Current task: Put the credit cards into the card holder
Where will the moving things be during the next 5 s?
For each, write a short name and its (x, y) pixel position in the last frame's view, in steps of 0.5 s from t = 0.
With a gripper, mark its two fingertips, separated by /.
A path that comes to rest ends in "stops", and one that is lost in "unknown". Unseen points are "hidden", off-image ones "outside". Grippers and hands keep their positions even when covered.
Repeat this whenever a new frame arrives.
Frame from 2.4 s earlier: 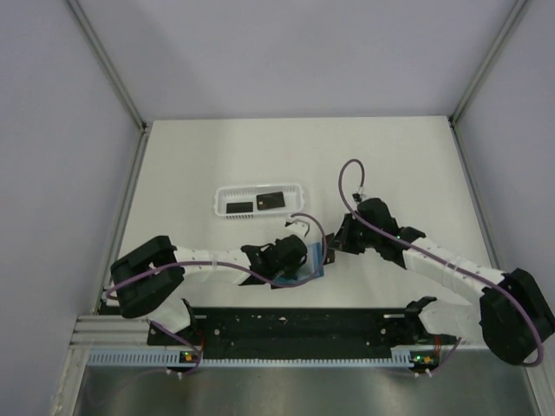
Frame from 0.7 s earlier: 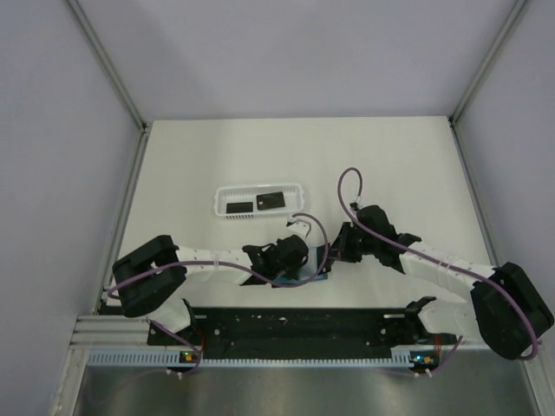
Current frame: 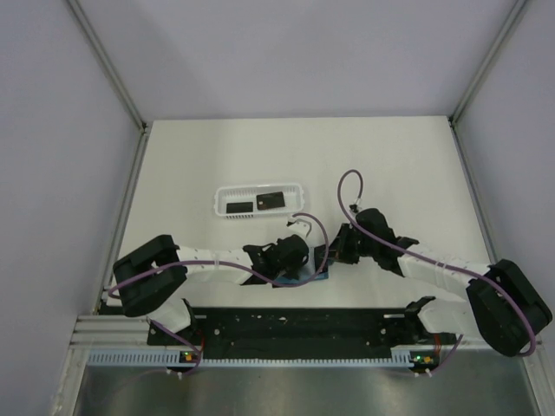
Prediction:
black credit card: (321, 258) (326, 262) (319, 259) (314, 259) (312, 259) (313, 259) (314, 259) (314, 259) (316, 261) (313, 266) (310, 271)
robot's left gripper: (297, 266)/(297, 266) (298, 266)/(298, 266) (298, 266)/(298, 266) (297, 266)/(297, 266) (300, 252)/(300, 252) (308, 260)/(308, 260) (302, 264)/(302, 264) (301, 264)/(301, 264) (297, 265)/(297, 265) stops
robot's right gripper: (321, 256)/(321, 256) (327, 259)/(327, 259) (318, 257)/(318, 257) (313, 256)/(313, 256) (312, 256)/(312, 256) (312, 256)/(312, 256) (312, 257)/(312, 257) (313, 256)/(313, 256) (317, 257)/(317, 257) (315, 262)/(315, 262) (310, 268)/(310, 268)

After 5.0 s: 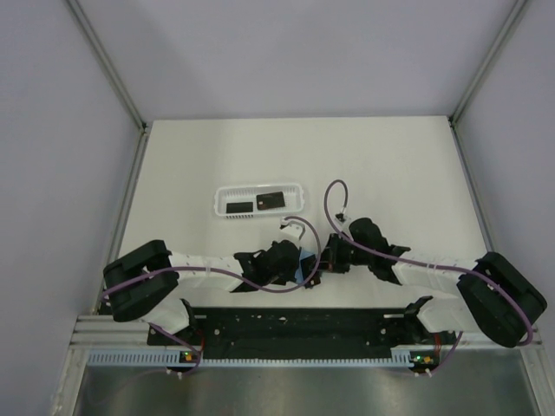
black credit card: (310, 271) (310, 274) (310, 277) (308, 275) (305, 272) (304, 270) (304, 270) (304, 269) (305, 268) (312, 269) (324, 268)
robot's left gripper: (296, 265)/(296, 265) (296, 266)/(296, 266) (296, 266)/(296, 266) (296, 266)/(296, 266) (291, 267)/(291, 267) (287, 263)/(287, 263) (280, 250)/(280, 250) (311, 264)/(311, 264) (298, 259)/(298, 259) (282, 259)/(282, 259) (281, 263)/(281, 263)
robot's right gripper: (310, 268)/(310, 268) (313, 273)/(313, 273) (310, 274)/(310, 274) (309, 273)/(309, 273) (304, 268)/(304, 268) (303, 267)/(303, 267) (303, 265)/(303, 265) (304, 264)/(304, 264) (306, 264)/(306, 264) (310, 264)/(310, 264) (325, 264)/(325, 264)

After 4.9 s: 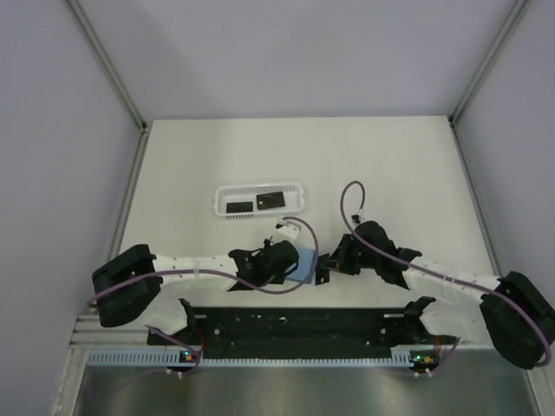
blue card holder: (291, 263) (295, 266) (300, 269) (301, 270) (301, 270) (298, 269) (293, 266) (292, 266) (293, 266) (299, 265) (305, 265)
black credit card: (323, 270) (329, 265) (333, 265) (323, 262) (313, 268) (305, 268) (305, 266) (313, 270) (322, 274) (329, 272) (335, 269)
robot's left gripper: (280, 263)/(280, 263) (288, 267)/(288, 267) (297, 273)/(297, 273) (302, 275)/(302, 275) (300, 266)/(300, 266) (288, 263)/(288, 263) (281, 265)/(281, 265) (280, 261)/(280, 261) (280, 260)/(280, 260) (283, 266)/(283, 266) (284, 269)/(284, 269)
robot's right gripper: (323, 266)/(323, 266) (336, 263)/(336, 263) (337, 263)/(337, 263) (325, 257)/(325, 257) (315, 264)/(315, 264) (306, 262)/(306, 262) (306, 262)/(306, 262) (316, 267)/(316, 267) (326, 273)/(326, 273) (341, 266)/(341, 266) (340, 263)/(340, 263)

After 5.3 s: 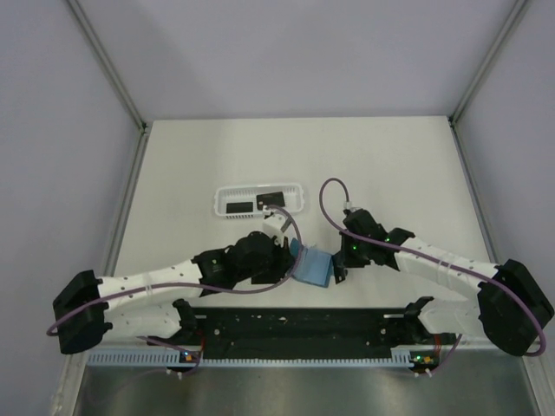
black credit card: (339, 268) (339, 268) (339, 268) (339, 268) (338, 268) (338, 261) (336, 256) (326, 266) (324, 267) (320, 267) (315, 266)
robot's left gripper: (296, 260)/(296, 260) (321, 271)/(321, 271) (325, 269)/(325, 269) (319, 263)/(319, 263) (311, 260)/(311, 260) (304, 264)/(304, 264) (305, 264)/(305, 264) (305, 264)/(305, 264) (305, 264)/(305, 264) (305, 264)/(305, 264) (303, 260)/(303, 260)
robot's right gripper: (339, 264)/(339, 264) (339, 264)/(339, 264) (339, 264)/(339, 264) (339, 264)/(339, 264) (339, 264)/(339, 264) (341, 264)/(341, 264) (335, 250)/(335, 250) (327, 260)/(327, 260) (327, 264)/(327, 264) (318, 263)/(318, 263) (319, 263)/(319, 263)

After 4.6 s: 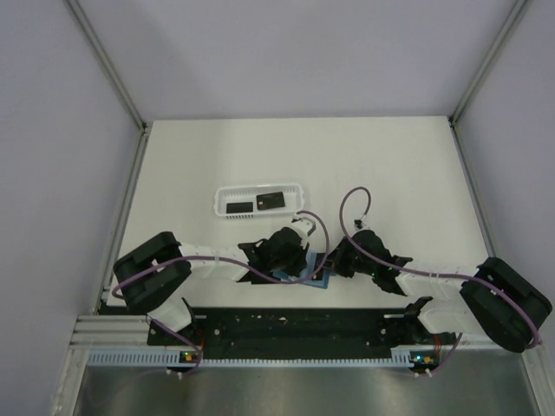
blue card holder: (304, 267) (303, 267) (302, 268) (301, 269) (295, 269) (287, 270) (287, 270) (287, 270) (286, 270) stops
black credit card: (319, 267) (313, 265) (305, 263) (298, 261) (294, 263) (291, 265) (291, 266) (292, 267) (288, 269) (285, 270) (282, 269)
robot's left gripper: (305, 264)/(305, 264) (303, 258)/(303, 258) (296, 257)/(296, 257) (286, 257)/(286, 257) (281, 254)/(281, 254) (279, 267)/(279, 267) (272, 267)/(272, 267) stops
robot's right gripper: (319, 264)/(319, 264) (318, 263)/(318, 263) (309, 260)/(309, 260) (299, 256)/(299, 256) (291, 259)/(291, 259) (291, 262)/(291, 262) (292, 262)/(292, 262) (293, 264)/(293, 264) (290, 267)/(290, 267) (285, 267)/(285, 267) (283, 266)/(283, 266)

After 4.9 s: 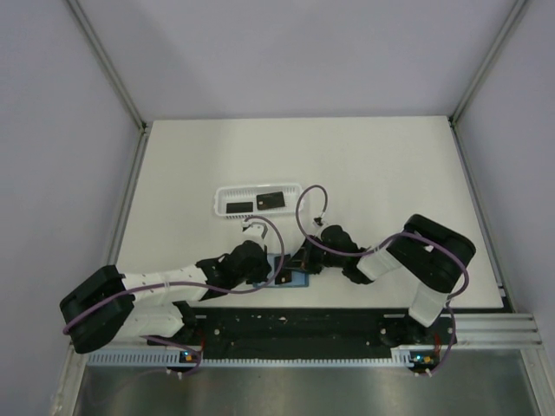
blue card holder: (282, 270) (281, 270) (281, 270) (282, 270) (285, 270) (291, 269) (292, 268) (293, 268) (292, 268) stops
black credit card: (283, 270) (280, 269) (279, 269) (278, 268) (280, 267) (287, 266) (291, 266) (296, 268) (293, 268) (285, 271) (285, 271)
robot's left gripper: (269, 268)/(269, 268) (266, 269)/(266, 269) (247, 267)/(248, 267) (246, 268)/(248, 268) (253, 267)/(254, 267) (258, 269)/(260, 269) (260, 270)/(261, 270) (261, 269)/(262, 269) (262, 269)/(263, 269) (261, 269)/(262, 269) (258, 256)/(263, 256)
robot's right gripper: (283, 266)/(283, 266) (280, 265)/(280, 265) (280, 266)/(280, 266) (279, 265)/(279, 265) (277, 265)/(277, 265) (280, 262)/(287, 264) (290, 262)/(299, 263) (291, 261)/(303, 263) (292, 262)/(300, 263) (288, 262)/(290, 263) (287, 263)/(289, 263)

